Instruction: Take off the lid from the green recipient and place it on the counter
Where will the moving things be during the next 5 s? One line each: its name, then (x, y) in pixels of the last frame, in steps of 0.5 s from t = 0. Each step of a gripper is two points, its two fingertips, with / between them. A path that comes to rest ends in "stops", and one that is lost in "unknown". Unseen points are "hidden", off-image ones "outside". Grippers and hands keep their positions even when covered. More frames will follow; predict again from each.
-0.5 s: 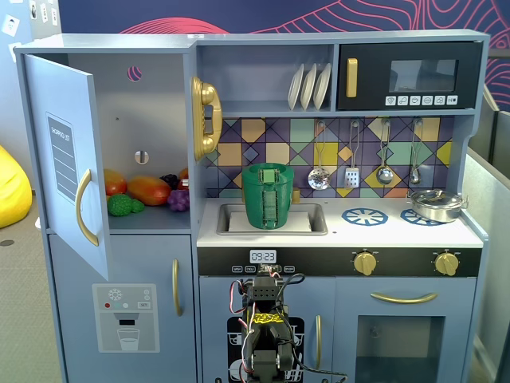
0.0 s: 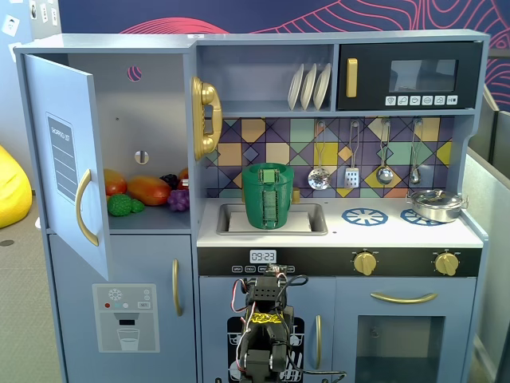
green lid: (268, 173) (268, 173) (268, 173) (268, 173) (268, 173) (268, 173) (262, 156) (343, 166) (363, 196) (366, 218) (364, 219)
black robot gripper: (281, 288)/(269, 286) (287, 241)/(266, 239) (292, 194)/(264, 192) (290, 176)/(260, 176) (287, 170)/(260, 173) (275, 172)/(260, 173) (269, 157)/(253, 160) (340, 166)/(326, 170) (361, 195)/(347, 199) (363, 216)/(347, 216) (334, 224)/(316, 218)

